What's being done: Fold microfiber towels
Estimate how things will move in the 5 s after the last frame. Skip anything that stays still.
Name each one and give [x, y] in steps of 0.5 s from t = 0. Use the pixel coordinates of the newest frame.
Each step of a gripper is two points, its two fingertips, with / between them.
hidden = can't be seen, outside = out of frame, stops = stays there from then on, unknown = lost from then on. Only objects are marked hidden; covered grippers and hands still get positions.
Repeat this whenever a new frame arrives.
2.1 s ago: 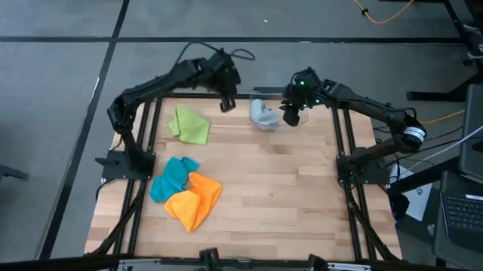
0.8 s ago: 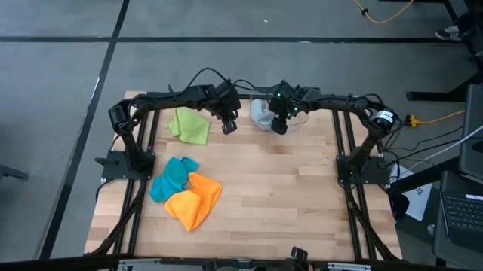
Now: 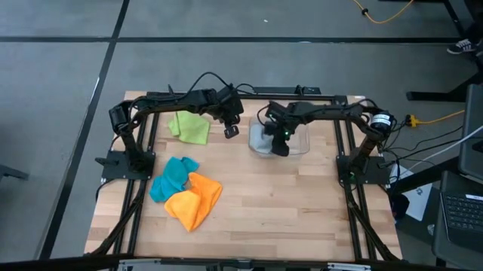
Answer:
robot's right gripper: [272, 152]/[273, 144] [271, 154]/[271, 146] [273, 142]/[273, 133] [274, 144]/[274, 135] [269, 154]/[267, 146] [267, 154]/[266, 146] [270, 159]/[268, 151] [270, 162]/[268, 154] [269, 158]/[269, 155] [273, 153]/[273, 152] [279, 139]/[279, 138]

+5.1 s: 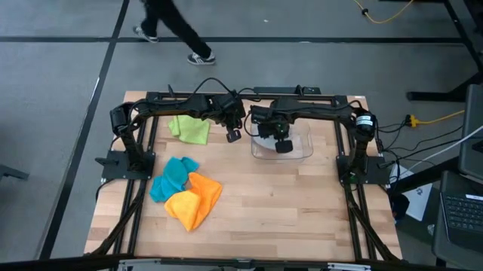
light blue towel: [268, 136] [273, 135] [279, 139] [280, 141] [281, 142] [281, 143] [281, 146] stops
robot's right gripper: [280, 136]/[280, 135] [284, 132]/[284, 131] [294, 148]/[293, 142] [297, 148]/[297, 140] [278, 141]/[279, 134] [272, 142]/[274, 135] [266, 157]/[265, 150] [271, 148]/[270, 142] [276, 147]/[276, 142] [289, 153]/[289, 148] [290, 145]/[290, 140]

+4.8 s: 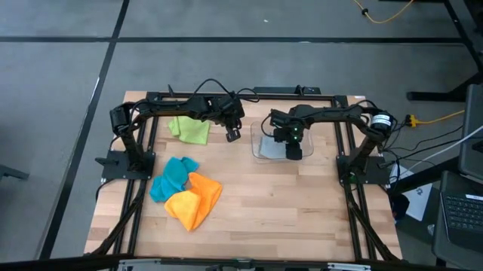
clear plastic container: [282, 142] [283, 139] [283, 137] [283, 136] [283, 135] [284, 125] [288, 111] stops
light blue towel: [279, 148] [278, 146] [277, 143] [277, 142] [277, 141] [278, 131] [283, 116] stops
robot's left gripper: [238, 124]/[239, 124] [238, 124]/[239, 124] [238, 124]/[239, 124] [238, 124]/[239, 124] [239, 124]/[239, 125] [239, 123]/[239, 124] [234, 123]/[234, 123] [230, 135]/[230, 135] [199, 127]/[200, 128] [190, 122]/[190, 123] [187, 115]/[187, 116]
robot's right gripper: [290, 150]/[290, 146] [287, 138]/[287, 133] [289, 141]/[290, 136] [286, 142]/[286, 137] [283, 168]/[284, 162] [280, 141]/[282, 136] [289, 129]/[291, 124] [291, 124]/[294, 118] [250, 127]/[252, 122] [217, 140]/[218, 134] [197, 145]/[198, 139]

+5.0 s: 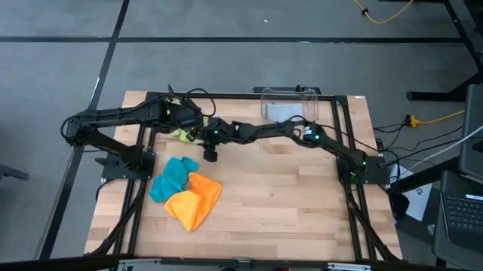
green towel: [189, 126] [189, 126] [196, 132] [220, 139] [260, 153] [275, 156] [274, 152] [273, 149] [271, 146] [271, 145] [272, 140]
robot's left gripper: [187, 115]/[187, 116] [187, 115]/[187, 116] [187, 115]/[188, 116] [187, 115]/[187, 116] [199, 114]/[199, 115] [240, 127]/[240, 128] [269, 138]/[269, 139] [277, 136]/[278, 141] [281, 136]/[282, 142] [276, 130]/[279, 136] [276, 130]/[279, 137]
robot's right gripper: [197, 145]/[198, 139] [204, 142]/[205, 138] [226, 146]/[226, 146] [256, 146]/[256, 146] [292, 147]/[292, 147] [294, 146]/[295, 146] [286, 141]/[286, 141] [287, 129]/[288, 129] [284, 123]/[284, 123] [281, 123]/[281, 123] [280, 116]/[280, 116]

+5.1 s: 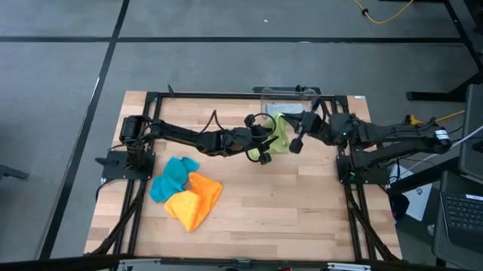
green towel: [272, 139] [278, 130] [279, 130] [279, 131] [279, 132] [278, 133] [272, 135] [266, 138] [263, 141] [265, 143] [267, 139]
robot's left gripper: [275, 131]/[278, 137] [275, 133]/[277, 139] [277, 139]/[279, 145] [280, 151]/[280, 157] [281, 150]/[281, 157] [278, 152]/[278, 157] [270, 150]/[270, 150] [245, 133]/[245, 133] [235, 123]/[235, 123] [233, 119]/[233, 119] [231, 115]/[231, 115]
robot's right gripper: [281, 114]/[281, 114] [289, 105]/[289, 105] [290, 105]/[290, 105] [290, 106]/[290, 106] [289, 107]/[289, 107] [289, 108]/[289, 107] [288, 112]/[288, 112] [291, 126]/[291, 126] [294, 142]/[294, 142] [294, 141]/[294, 141] [298, 128]/[298, 128]

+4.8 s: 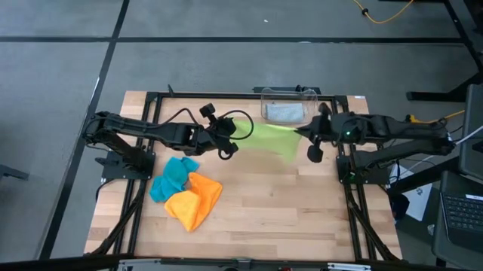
green towel: [266, 139] [269, 138] [267, 136] [257, 154] [261, 141] [259, 153] [257, 163] [256, 170] [257, 171] [257, 166] [258, 166]
robot's left gripper: [233, 119]/[233, 119] [232, 115]/[232, 115] [235, 119]/[235, 119] [232, 147]/[232, 147] [232, 114]/[232, 114] [235, 145]/[235, 145] [228, 168]/[228, 168] [228, 181]/[228, 181] [231, 172]/[231, 172] [234, 154]/[234, 154] [234, 147]/[235, 148]
robot's right gripper: [295, 131]/[295, 130] [300, 132]/[300, 131] [296, 129]/[296, 129] [285, 157]/[285, 157] [293, 116]/[293, 116] [288, 153]/[288, 153] [283, 175]/[283, 175] [280, 202]/[280, 201] [280, 194]/[280, 194] [283, 172]/[283, 172] [287, 164]/[288, 162]

